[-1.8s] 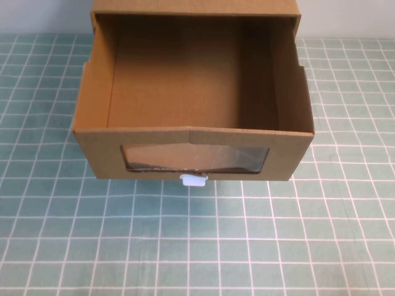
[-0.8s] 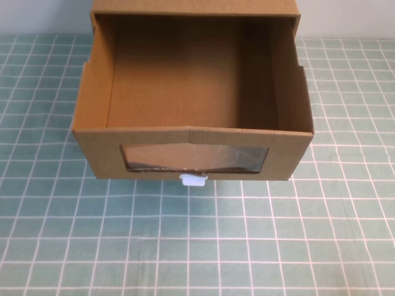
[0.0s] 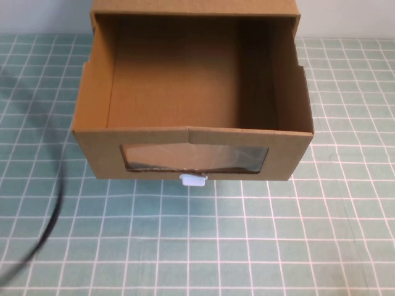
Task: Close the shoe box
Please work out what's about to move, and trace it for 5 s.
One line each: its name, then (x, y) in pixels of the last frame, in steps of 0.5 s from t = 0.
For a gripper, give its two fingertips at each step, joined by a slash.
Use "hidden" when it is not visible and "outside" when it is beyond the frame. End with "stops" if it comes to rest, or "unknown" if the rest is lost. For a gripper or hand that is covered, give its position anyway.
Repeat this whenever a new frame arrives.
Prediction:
brown cardboard shoe box drawer: (193, 99) (193, 99) (193, 99) (193, 99) (193, 99) (193, 99) (193, 99) (193, 99) (193, 99) (194, 95) (194, 79)
left gripper: outside outside (136, 2)/(136, 0) (139, 2)/(139, 0) (148, 2)/(148, 0) (149, 2)/(149, 0) (150, 4)/(150, 0) (151, 6)/(152, 1) stops
right gripper: outside outside outside outside outside outside outside (284, 219)/(282, 204) (236, 187)/(233, 169) (228, 145)/(228, 128) (208, 109)/(208, 98)

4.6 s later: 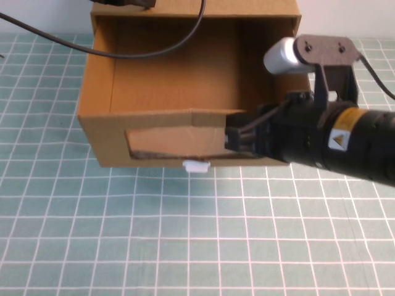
brown cardboard shoe box drawer: (194, 92) (194, 75) (194, 70) (196, 61) (198, 53) (199, 46) stops
left gripper: (153, 7)/(154, 1) (154, 7)/(154, 2) (156, 15)/(157, 6) outside outside outside outside outside outside outside outside
right gripper: (226, 136)/(227, 119) (203, 102)/(203, 92) (203, 66)/(203, 57) (221, 52)/(221, 40) (240, 37)/(240, 23) (254, 26)/(254, 10) outside outside outside outside outside

